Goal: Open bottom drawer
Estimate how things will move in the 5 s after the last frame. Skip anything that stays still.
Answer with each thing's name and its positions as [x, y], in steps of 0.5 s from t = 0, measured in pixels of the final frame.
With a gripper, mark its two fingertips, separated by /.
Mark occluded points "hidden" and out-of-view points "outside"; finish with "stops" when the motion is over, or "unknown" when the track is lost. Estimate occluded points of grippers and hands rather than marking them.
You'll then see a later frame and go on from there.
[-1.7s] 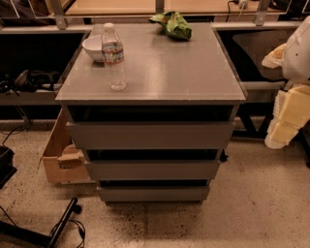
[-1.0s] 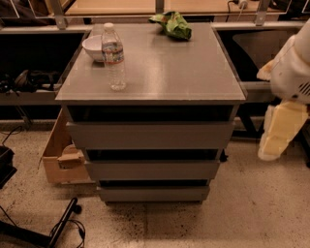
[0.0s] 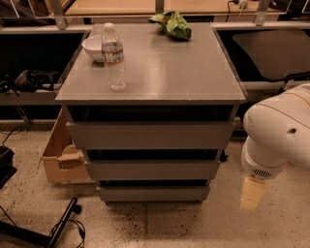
robot gripper: [248, 207]/[250, 139] [240, 216]/[240, 149] [227, 223]/[227, 159] [213, 229]/[212, 170] [199, 235]/[197, 181] [196, 235]/[195, 184] [195, 233]/[194, 187] [195, 229]/[194, 187] [195, 223]/[193, 185] [193, 219]/[192, 184] [191, 216]/[191, 185]

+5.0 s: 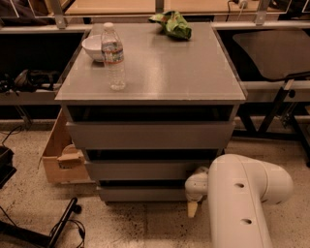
gray drawer: [153, 175] [152, 177] [153, 185] [154, 194] [153, 199] stops
robot gripper: [191, 216]/[191, 185] [194, 212]/[194, 188] [202, 212]/[201, 197] [210, 216]/[209, 208] [211, 220]/[209, 212] [212, 223]/[209, 210] [210, 236]/[207, 211] [207, 246]/[205, 213] [206, 246]/[204, 214] [206, 246]/[201, 214] [204, 246]/[199, 211]

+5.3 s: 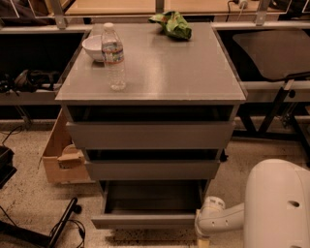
gray drawer: [153, 199] [153, 201] [153, 204] [154, 207] [154, 210] [154, 213] [155, 215] [154, 216] [154, 217] stops
robot gripper: [202, 246]/[198, 211] [202, 246]/[199, 213] [202, 246]/[200, 216] [203, 246]/[201, 220] [204, 244]/[202, 226] [206, 243]/[204, 231] [209, 246]/[207, 234] [211, 246]/[209, 237] [214, 246]/[212, 240] [216, 246]/[214, 242] [218, 246]/[215, 244]

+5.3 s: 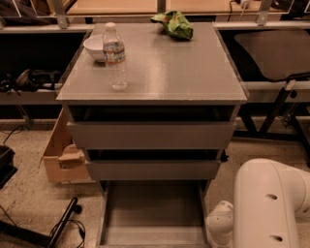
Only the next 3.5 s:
robot gripper: [219, 246]/[217, 245] [221, 246]/[219, 246] [222, 246]/[219, 246] [223, 246]/[220, 244] [226, 246]/[223, 239] [230, 246]/[227, 233] [246, 246]/[241, 218] [260, 246]/[255, 203]

